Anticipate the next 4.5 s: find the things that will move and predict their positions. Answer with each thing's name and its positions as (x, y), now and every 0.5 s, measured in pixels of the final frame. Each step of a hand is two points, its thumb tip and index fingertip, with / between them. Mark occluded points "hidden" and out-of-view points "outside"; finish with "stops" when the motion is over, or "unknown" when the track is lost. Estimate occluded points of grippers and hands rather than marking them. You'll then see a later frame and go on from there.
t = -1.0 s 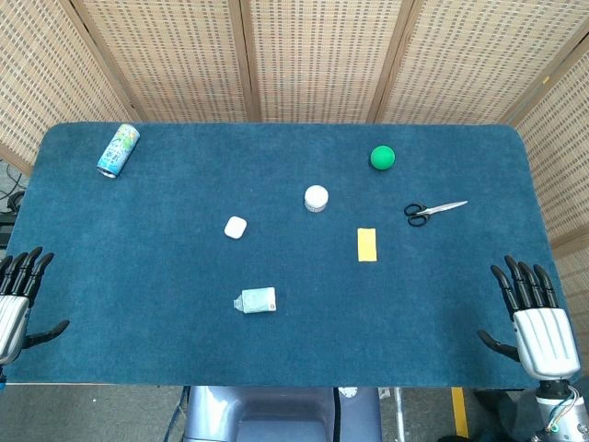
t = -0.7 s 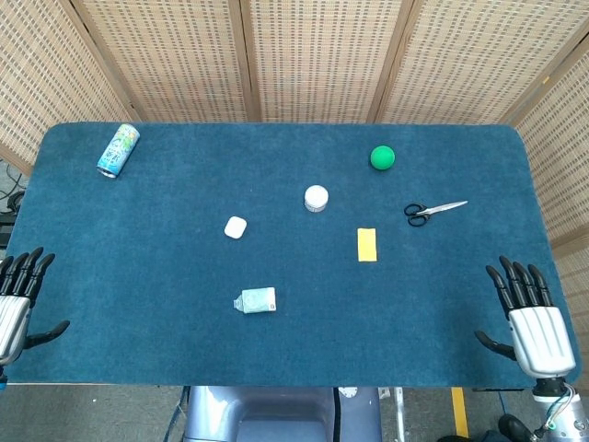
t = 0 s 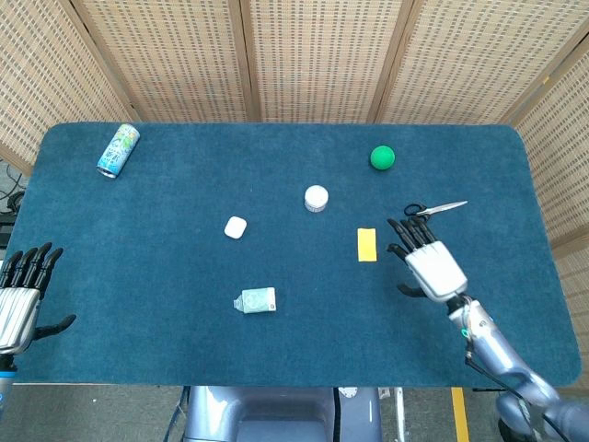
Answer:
yellow tape strip: (367, 245) (367, 245) (367, 245) (367, 245) (366, 240) (367, 239) (366, 239) (366, 239) (375, 220) (417, 190)
right robot hand: (399, 286)/(388, 248) (382, 266)/(370, 233) (370, 266)/(356, 236) (368, 264)/(354, 234) (370, 247)/(360, 218) (374, 250)/(363, 221) (378, 252)/(367, 227) (375, 251)/(367, 229) (384, 222)/(380, 202) (430, 192)/(431, 152)

